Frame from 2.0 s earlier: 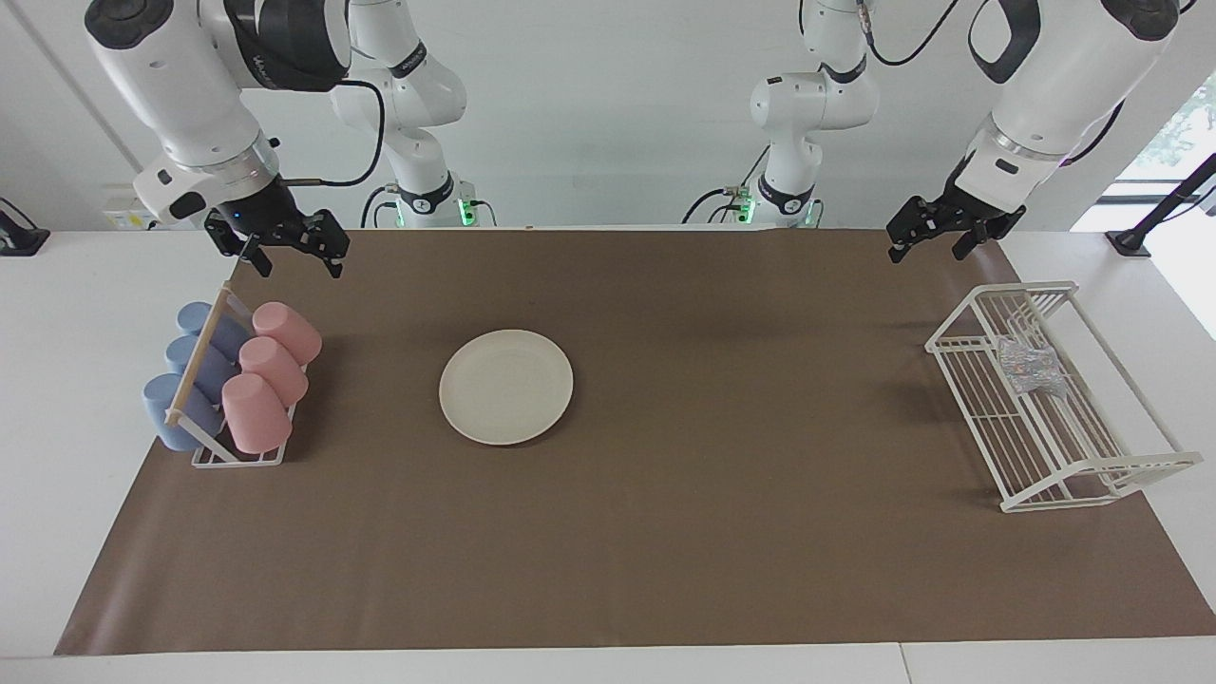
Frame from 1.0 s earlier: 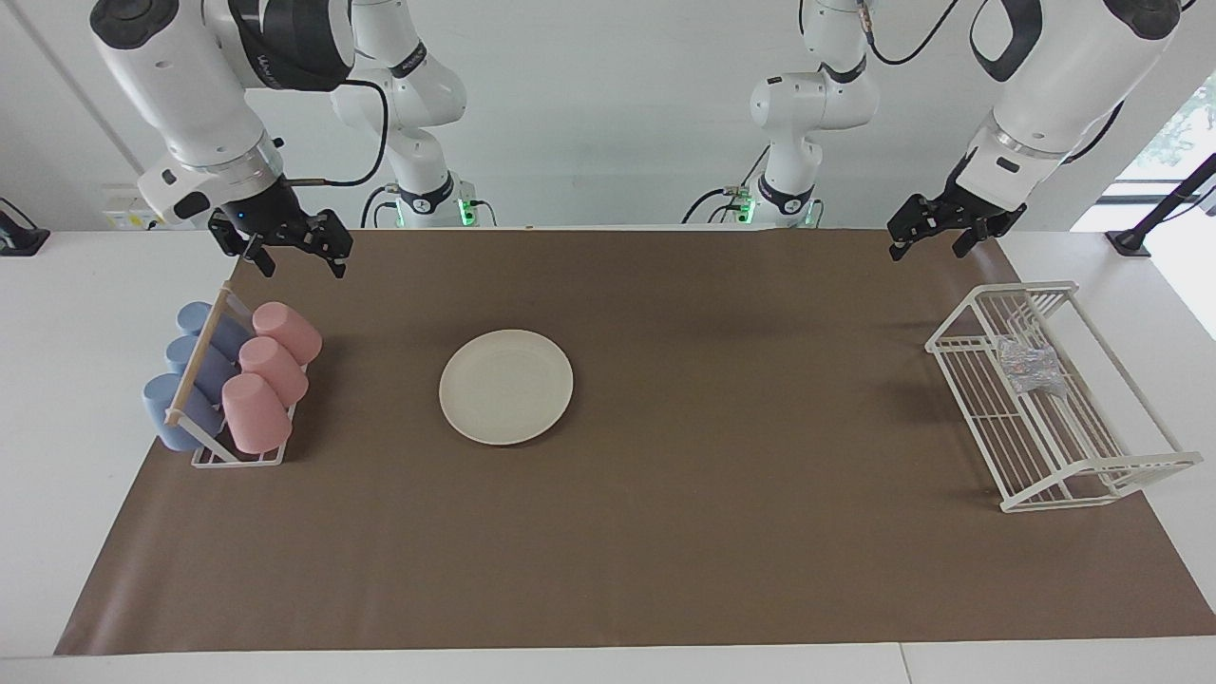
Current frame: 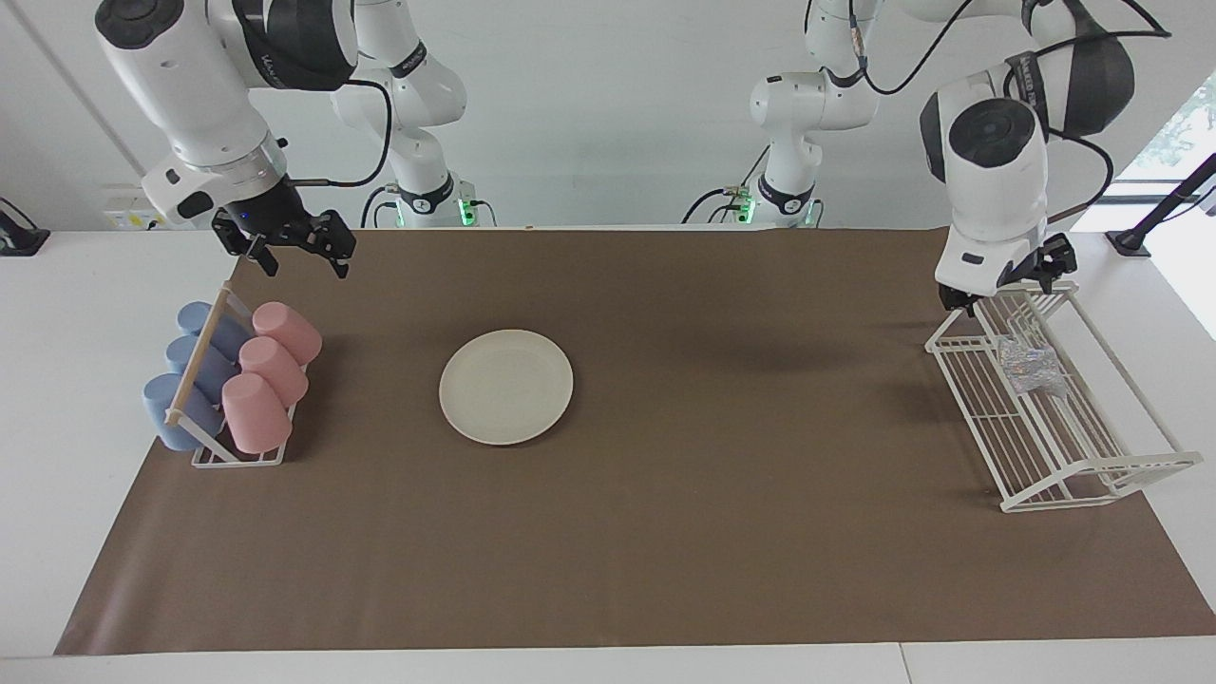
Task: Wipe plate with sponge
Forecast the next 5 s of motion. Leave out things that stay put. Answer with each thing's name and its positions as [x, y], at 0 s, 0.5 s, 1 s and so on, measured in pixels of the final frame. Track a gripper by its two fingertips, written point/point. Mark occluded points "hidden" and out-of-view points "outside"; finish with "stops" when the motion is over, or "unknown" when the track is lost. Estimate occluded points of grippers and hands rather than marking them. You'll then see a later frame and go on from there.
silver mesh sponge: [1032, 367] [1032, 367] [1032, 367] [1032, 367] hidden [927, 260] [893, 243] [815, 229] [734, 238] [692, 239] [690, 239]
robot's left gripper: [974, 310]/[1044, 288] [1000, 370]/[1068, 346] [998, 384]/[1065, 362] [1020, 381]/[1047, 372] [1042, 371]/[1045, 370] [970, 300]/[972, 299] [890, 235]/[892, 235] [788, 243]/[788, 244] [730, 246]/[729, 248] [707, 246]/[707, 247] [708, 247]/[708, 248]
robot's right gripper: [276, 273]/[341, 275] [279, 269]/[342, 278] [350, 248]/[396, 278] [444, 212]/[464, 258] [478, 202]/[493, 248] [545, 196]/[551, 241] [606, 201]/[612, 245] [631, 200]/[634, 244] [672, 201]/[681, 241] [687, 211]/[696, 249] [680, 215]/[694, 252]

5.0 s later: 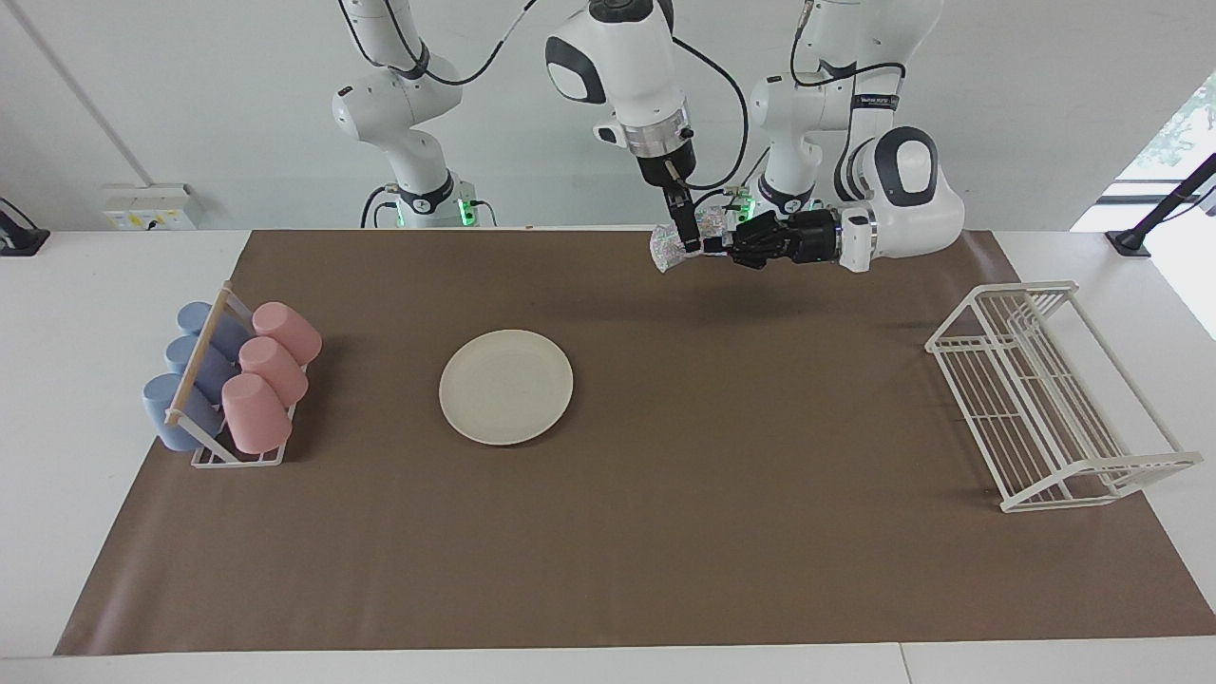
silver mesh sponge: [690, 239] [695, 239] [701, 237] [698, 237] [662, 249] [576, 312] [534, 347] [508, 369] [494, 377] [502, 382] [498, 397]
robot's left gripper: [708, 247]/[708, 248] [711, 248]/[711, 249] [710, 246]/[709, 247] [712, 243]/[711, 251] [725, 231]/[718, 260] [729, 232]/[722, 262] [734, 249]/[736, 278] [760, 267]/[782, 287] [785, 277]/[818, 291] stops
robot's right gripper: [680, 215]/[694, 252] [680, 221]/[692, 253] [689, 241]/[690, 245] [689, 240]/[690, 243] [643, 258]/[645, 260] [536, 332]/[539, 334] [514, 361]/[516, 363] [513, 373]/[515, 376] [473, 387]/[475, 389] [524, 380]/[526, 383] [481, 409]/[483, 411]

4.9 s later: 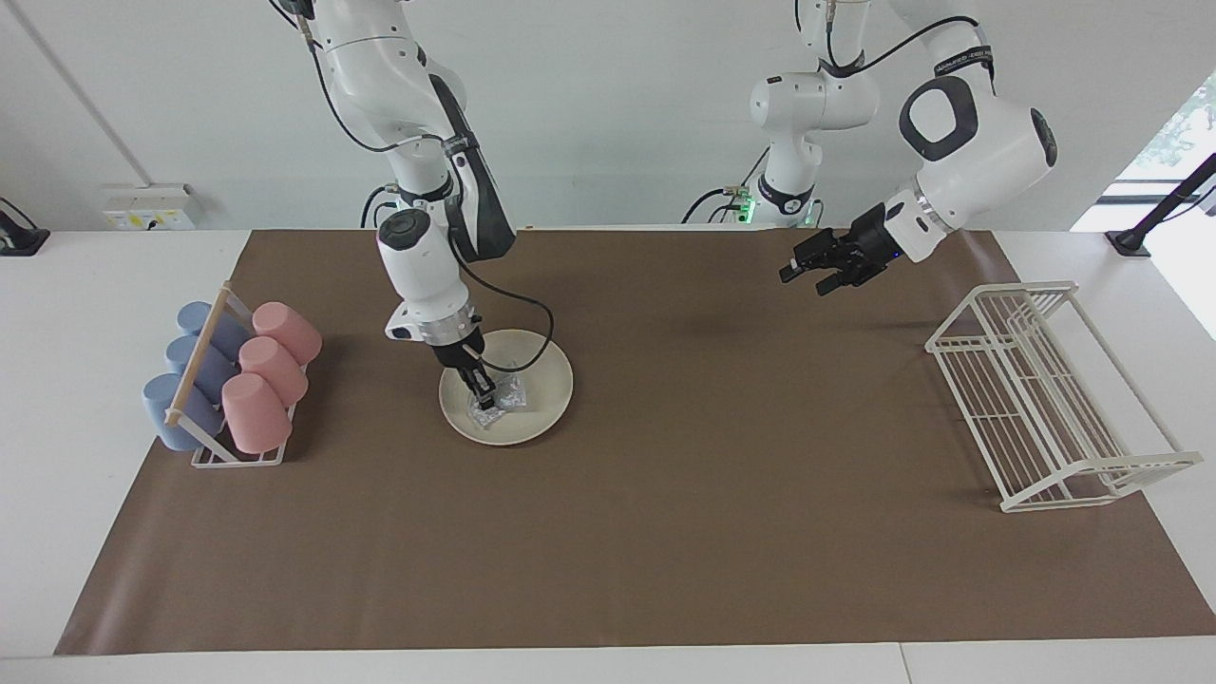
silver mesh sponge: [498, 397] [501, 396] [549, 377] [547, 329] [540, 256] [566, 245] [580, 240] [581, 243] [583, 240] [583, 239] [593, 248]
robot's left gripper: [785, 278]/[818, 290] [786, 279]/[819, 291] [786, 281]/[819, 292] [785, 281]/[818, 292] [753, 255]/[766, 276] [679, 222]/[689, 256] [612, 208]/[630, 244] [603, 206]/[620, 239] [605, 224]/[606, 226] [605, 225]/[606, 226] [616, 236]/[616, 237]
robot's right gripper: [489, 406]/[491, 408] [488, 407]/[490, 410] [540, 390]/[541, 392] [533, 333]/[535, 336] [530, 261]/[531, 264] [554, 251]/[554, 254] [570, 242]/[571, 245] [570, 242]/[571, 245] [570, 242]/[571, 245] [563, 230]/[571, 246] [443, 222]/[481, 255]

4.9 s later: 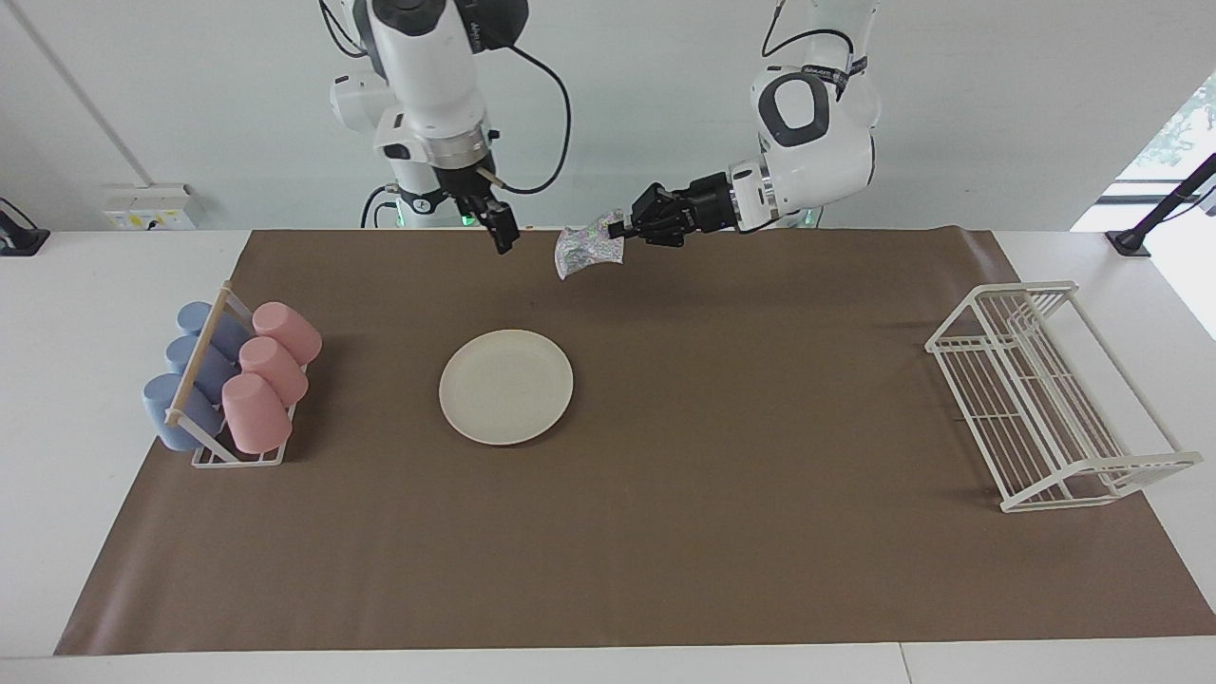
silver mesh sponge: [589, 245] [619, 270] [710, 309] [771, 315] [881, 309] [949, 310] [1011, 330] [1040, 359] [1037, 369] stops
robot's left gripper: [612, 232]/[613, 233] [664, 271]/[665, 271] [717, 294]/[718, 294] [785, 298]/[787, 297] [872, 298]/[874, 297] [942, 305]/[944, 304] [1006, 341]/[1008, 340] [1020, 362]/[1022, 361] [1013, 372]/[1015, 371] [1002, 380]/[1023, 368] [980, 390]/[1034, 359]
robot's right gripper: [467, 216]/[503, 251] [349, 246]/[399, 266] [337, 254]/[398, 259] [316, 259]/[379, 258] [316, 268]/[380, 262] [306, 278]/[369, 270] [283, 280]/[347, 272] [268, 270]/[335, 264] [260, 267]/[325, 264] [253, 264]/[319, 263] [249, 262]/[315, 261]

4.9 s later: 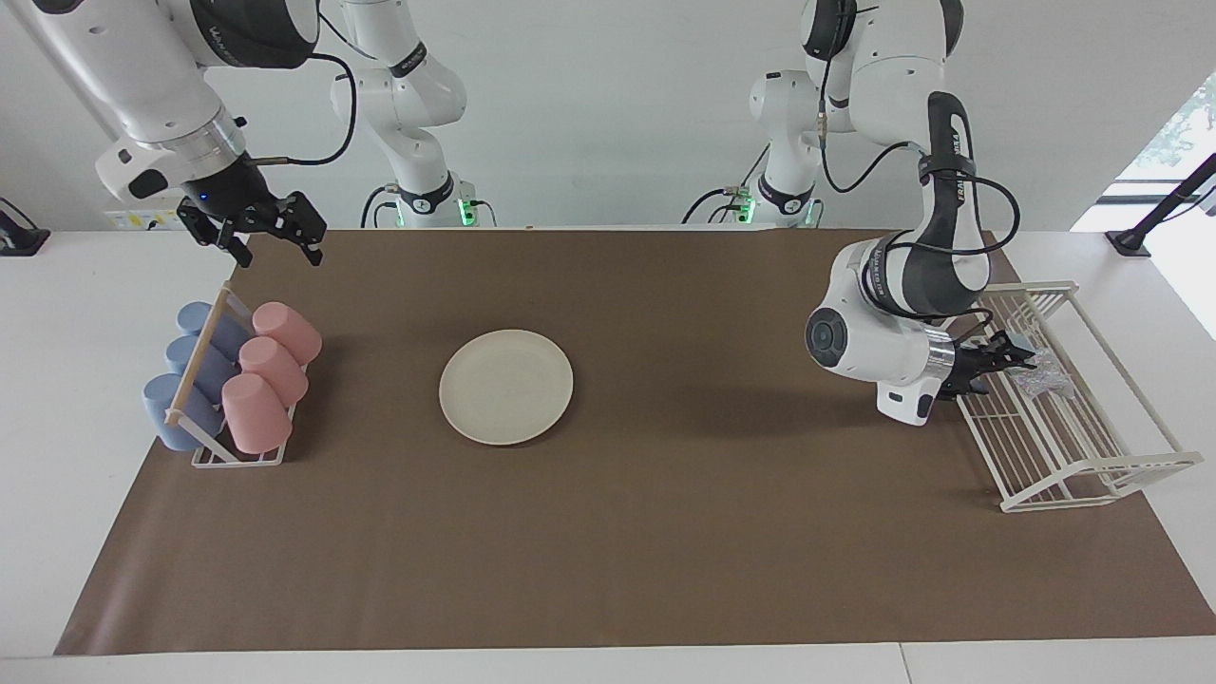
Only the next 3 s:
robot's left gripper: [980, 389]/[1034, 359] [970, 384]/[1029, 356] [958, 321]/[1024, 294] [916, 243]/[975, 231] [901, 248]/[955, 241] [913, 248]/[973, 243] [913, 250]/[973, 246]

